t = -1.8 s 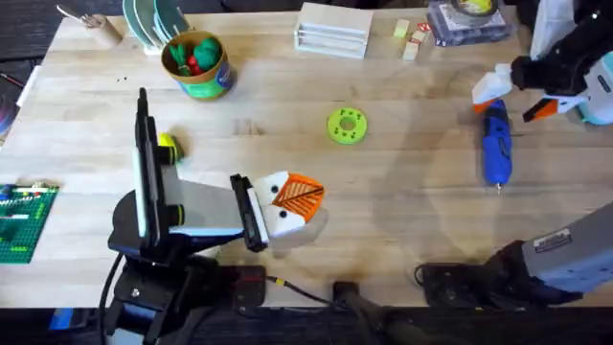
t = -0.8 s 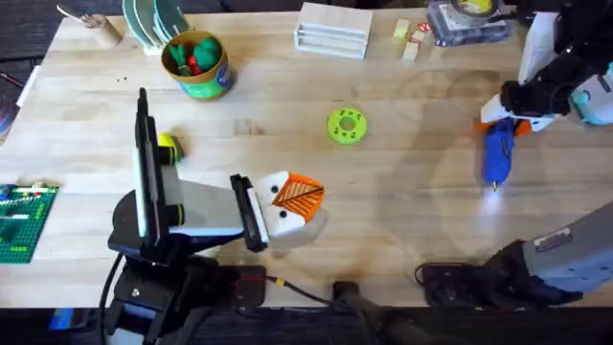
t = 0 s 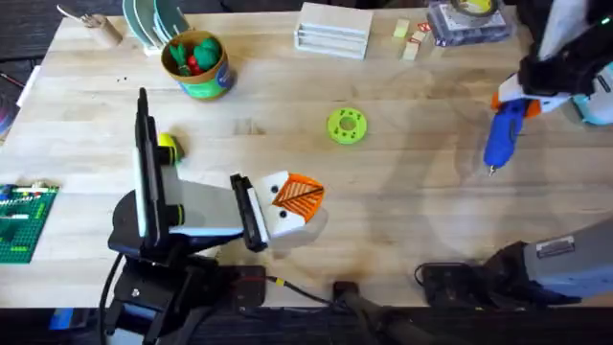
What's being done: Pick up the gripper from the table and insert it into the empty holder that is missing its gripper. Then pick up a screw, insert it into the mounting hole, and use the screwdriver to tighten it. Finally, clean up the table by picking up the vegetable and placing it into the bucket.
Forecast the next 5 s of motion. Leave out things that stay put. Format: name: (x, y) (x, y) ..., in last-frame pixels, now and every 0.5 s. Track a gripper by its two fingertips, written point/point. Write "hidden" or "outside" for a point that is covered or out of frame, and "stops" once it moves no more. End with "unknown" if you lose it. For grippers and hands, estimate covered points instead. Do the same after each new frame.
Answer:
blue electric screwdriver: (507, 123) (555, 62) (546, 48) (411, 79) (277, 110) (249, 123) (244, 124) (245, 126) (248, 130) (302, 86) (356, 42)
right gripper: (494, 106)/(525, 116) (554, 22)/(588, 33) outside outside (262, 88)/(248, 114) (230, 107)/(218, 140) (227, 111)/(216, 144) (229, 113)/(218, 145) (232, 117)/(222, 148) (294, 66)/(276, 89) (356, 15)/(329, 30)

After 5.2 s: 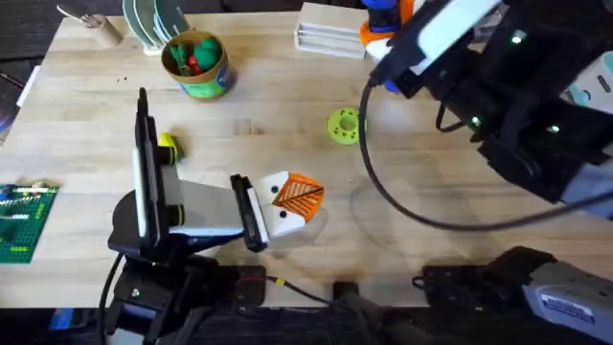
blue electric screwdriver: (386, 36) hidden hidden (413, 93) stops
left gripper: (324, 188)/(324, 191) (324, 188)/(324, 191) (317, 173)/(331, 206) (308, 157)/(333, 203) (250, 135)/(291, 163) (160, 109)/(222, 98) (77, 104)/(146, 82) (92, 138)/(149, 110) (124, 158)/(172, 126) (138, 154)/(178, 132) (153, 149)/(184, 138)
right gripper: (391, 17)/(362, 31) (400, 81)/(388, 98) (408, 69)/(376, 109) (428, 23)/(382, 39) (436, 3)/(385, 9) stops

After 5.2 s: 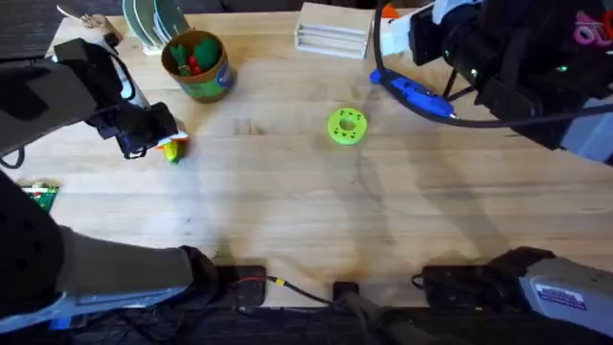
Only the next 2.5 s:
yellow and green toy corn: (170, 148) (138, 100) (153, 34) (172, 38) (189, 59) (188, 58)
left gripper: (159, 148)/(186, 140) (124, 97)/(152, 89) (137, 28)/(164, 21) (153, 36)/(189, 20) (167, 63)/(214, 36) (125, 24)/(182, 5)
right gripper: (436, 0)/(387, 5) (433, 2)/(384, 10) (432, 3)/(383, 11) (432, 3)/(383, 11) (432, 3)/(383, 11) (450, 0)/(400, 11)

